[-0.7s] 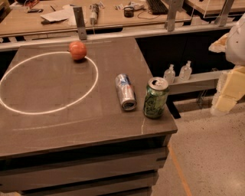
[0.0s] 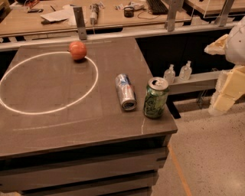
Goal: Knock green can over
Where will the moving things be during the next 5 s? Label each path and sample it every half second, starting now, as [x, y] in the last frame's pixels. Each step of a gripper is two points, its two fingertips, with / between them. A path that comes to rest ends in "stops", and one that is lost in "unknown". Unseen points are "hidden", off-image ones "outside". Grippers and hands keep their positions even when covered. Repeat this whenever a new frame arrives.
green soda can: [156, 98] [156, 98] [156, 98] [156, 98] [156, 98] [156, 98] [156, 98] [155, 97] [150, 84] [143, 65] [125, 58]
robot gripper: [206, 50]/[212, 112] [192, 56]/[194, 115] [178, 62]/[176, 119] [169, 60]/[163, 116] [165, 61]/[159, 115] [162, 64]/[156, 117] [156, 72]/[150, 110] [150, 78]/[145, 100] [144, 64]/[139, 85] [137, 45]/[132, 67] [116, 38]/[114, 61]

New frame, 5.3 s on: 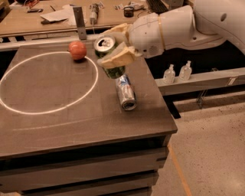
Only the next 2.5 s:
green soda can: [110, 57] [99, 69] [87, 82] [79, 91] [71, 99] [63, 106]
robot gripper: [98, 38]/[98, 62] [84, 53]/[88, 77] [71, 68]/[77, 91] [62, 79]/[69, 103] [60, 72]/[73, 111] [60, 63]/[80, 118]

